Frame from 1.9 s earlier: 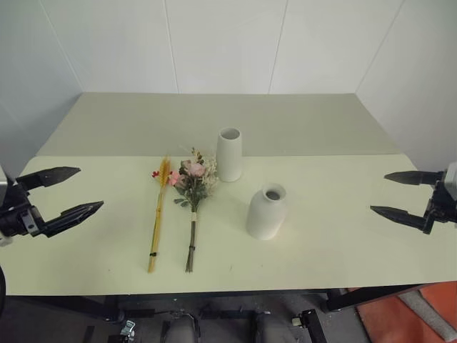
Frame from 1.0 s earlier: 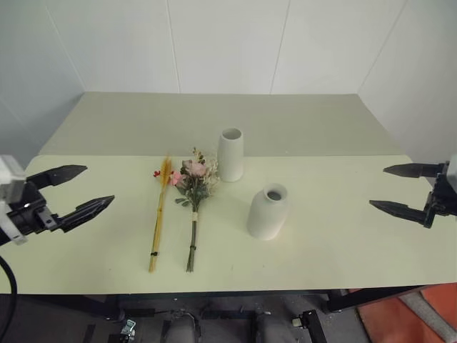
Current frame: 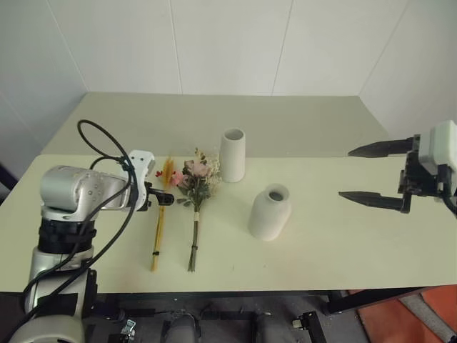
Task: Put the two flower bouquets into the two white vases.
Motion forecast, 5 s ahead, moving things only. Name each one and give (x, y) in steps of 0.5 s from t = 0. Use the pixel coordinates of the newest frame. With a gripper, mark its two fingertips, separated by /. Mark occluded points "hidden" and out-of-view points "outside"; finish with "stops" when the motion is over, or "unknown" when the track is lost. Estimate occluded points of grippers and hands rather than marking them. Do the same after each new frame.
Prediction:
yellow wheat bouquet: (162, 209) (162, 209) (165, 207) (109, 118) (104, 60) (144, 58) (183, 55) (212, 64) (235, 75) (246, 90) (250, 100)
pink rose bouquet: (196, 200) (196, 200) (203, 201) (207, 201) stops
left gripper: (149, 197)/(172, 200) (152, 202)/(173, 205) (162, 202)/(170, 204) (113, 125)/(119, 126) (112, 70)/(118, 68) (149, 63)/(154, 61) (185, 56)/(190, 54) (213, 62)/(217, 60) (235, 78)/(240, 76) (235, 84)/(252, 90) (223, 87)/(248, 100)
right gripper: (348, 154)/(338, 193) (347, 154)/(338, 193) (347, 159)/(337, 197) (346, 161)/(335, 197) (353, 161)/(337, 197) (362, 164)/(342, 198) (371, 166)/(347, 199) (372, 166)/(346, 198) (370, 167)/(344, 197) (370, 170)/(343, 199) (371, 172)/(345, 201)

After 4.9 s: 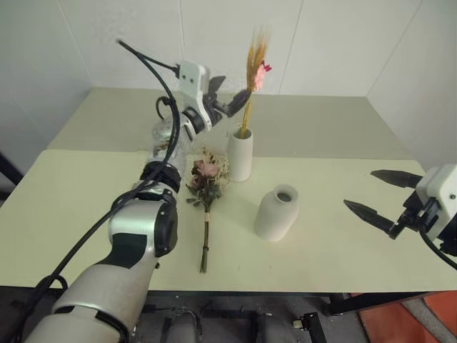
pink rose bouquet: (207, 201) (207, 201) (207, 201) (207, 201) (207, 200) (198, 185) (167, 102) (239, 46) (284, 56) (304, 76) (297, 99)
left gripper: (226, 76)/(251, 90) (213, 127)/(234, 140) (200, 178)/(216, 191) (195, 209)/(210, 220) (201, 207)/(213, 213) (194, 191)/(199, 193) (169, 121)/(175, 122) (250, 69)/(255, 71) (296, 83)/(299, 86) (310, 116)/(313, 120) (303, 134)/(315, 150)
right gripper: (370, 173)/(343, 201) (375, 170)/(351, 199) (379, 168)/(359, 198) (387, 168)/(367, 199) (399, 172)/(375, 203) (409, 176)/(383, 206) (417, 173)/(391, 202) (417, 171)/(392, 200) (419, 172)/(393, 201) (422, 170)/(394, 198) (418, 172)/(392, 203)

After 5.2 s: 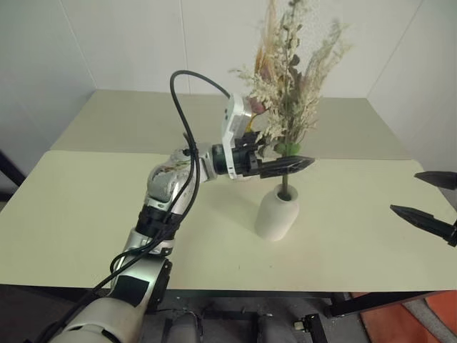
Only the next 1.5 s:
pink rose bouquet: (288, 109) (279, 122) (273, 129) (269, 131)
left gripper: (297, 136)/(315, 160) (283, 145)/(297, 178) (252, 154)/(261, 190) (216, 162)/(220, 197)
right gripper: (413, 175)/(390, 207) (413, 169)/(392, 201) stops

